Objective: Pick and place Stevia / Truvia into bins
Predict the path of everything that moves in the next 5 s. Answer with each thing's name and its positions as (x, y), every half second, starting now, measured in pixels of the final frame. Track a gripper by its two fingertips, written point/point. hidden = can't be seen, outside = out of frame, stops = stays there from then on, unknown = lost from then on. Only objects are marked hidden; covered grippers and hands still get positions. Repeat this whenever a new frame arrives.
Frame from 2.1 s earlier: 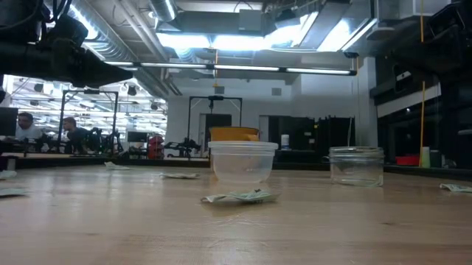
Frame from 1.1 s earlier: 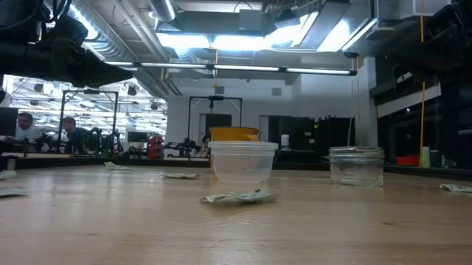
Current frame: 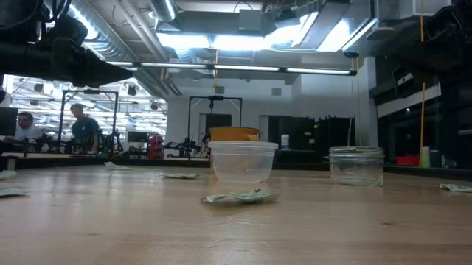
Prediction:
robot's left gripper: (132, 76)/(132, 76) (131, 75)/(131, 75) (130, 72)/(130, 72) (141, 87)/(141, 87) (159, 88)/(159, 88) (168, 88)/(168, 88) stops
robot's right gripper: (397, 55)/(395, 57) (393, 56)/(391, 58) (372, 75)/(371, 75) (357, 92)/(357, 93) (358, 93)/(358, 94) (370, 116)/(370, 116) (355, 119)/(357, 120) (354, 139)/(363, 140) (359, 164)/(370, 163) (356, 175)/(368, 174) (357, 176)/(369, 175)

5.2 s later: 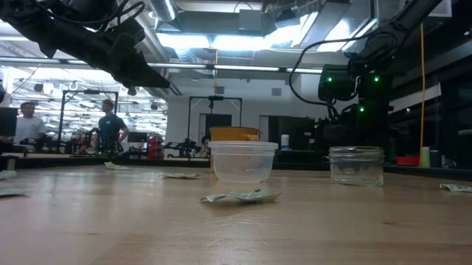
green and white sweetener packet: (355, 174) (355, 174) (355, 173) (346, 148) (334, 118) (335, 101) (353, 105) (365, 114) (355, 142) (359, 158) (359, 158)
robot's right gripper: (357, 176)/(369, 175) (362, 184)/(371, 183) (374, 183)/(374, 183) (352, 153)/(352, 153) (329, 117)/(329, 117) (342, 107)/(342, 107) (365, 98)/(365, 98) (375, 131)/(375, 131) (361, 153)/(361, 153) (362, 164)/(362, 164) (362, 164)/(362, 164)

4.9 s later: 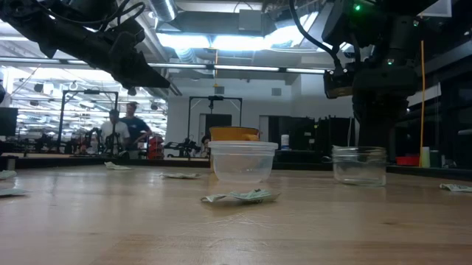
green and white sweetener packet: (359, 158) (359, 156) (360, 175) stops
robot's left gripper: (169, 85)/(169, 85) (169, 85)/(169, 85) (169, 85)/(169, 85) (169, 85)/(169, 85) (169, 85)/(169, 85) (150, 115)/(150, 115) (143, 115)/(146, 116) (117, 123)/(128, 125) (106, 140)/(119, 138) (109, 146)/(121, 144) (107, 153)/(118, 153)
robot's right gripper: (362, 164)/(362, 164) (365, 160)/(365, 162) (355, 138)/(355, 140) (374, 118)/(373, 119) (356, 93)/(356, 93) (312, 99)/(312, 99) (292, 90)/(292, 90) (294, 101)/(294, 101) (273, 80)/(273, 81) (272, 84)/(272, 84) (271, 84)/(272, 85)

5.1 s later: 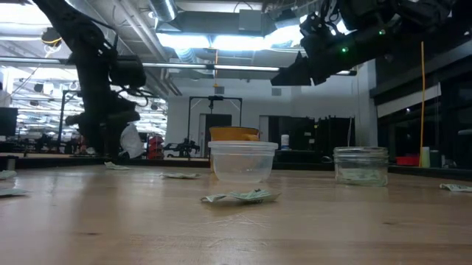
green and white sweetener packet: (117, 166) (117, 166) (117, 166) (120, 159) (129, 133) (138, 93) (143, 73) (156, 71) (177, 75) (207, 86) (233, 103)
robot's left gripper: (104, 155)/(114, 156) (105, 169)/(115, 170) (112, 169)/(116, 169) (115, 168)/(115, 168) (134, 131)/(134, 131) (139, 92)/(139, 92) (139, 74)/(139, 74) (154, 64)/(154, 64) (176, 79)/(176, 79) (212, 89)/(212, 89) (235, 102)/(235, 102)

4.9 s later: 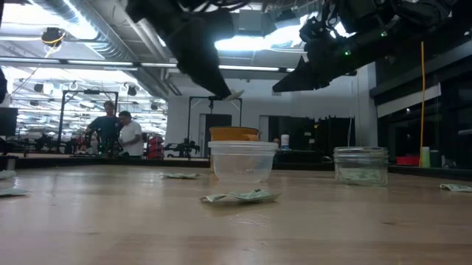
green and white sweetener packet: (231, 96) (243, 132) (244, 158) (244, 173) stops
robot's left gripper: (230, 99)/(230, 99) (239, 133)/(239, 133) (238, 151)/(238, 152) (240, 138)/(239, 139) (222, 92)/(221, 92) (205, 102)/(203, 103) (185, 124)/(184, 125) (189, 154)/(187, 159) (190, 173)/(188, 179) (189, 178)/(188, 181) (185, 175)/(185, 176)

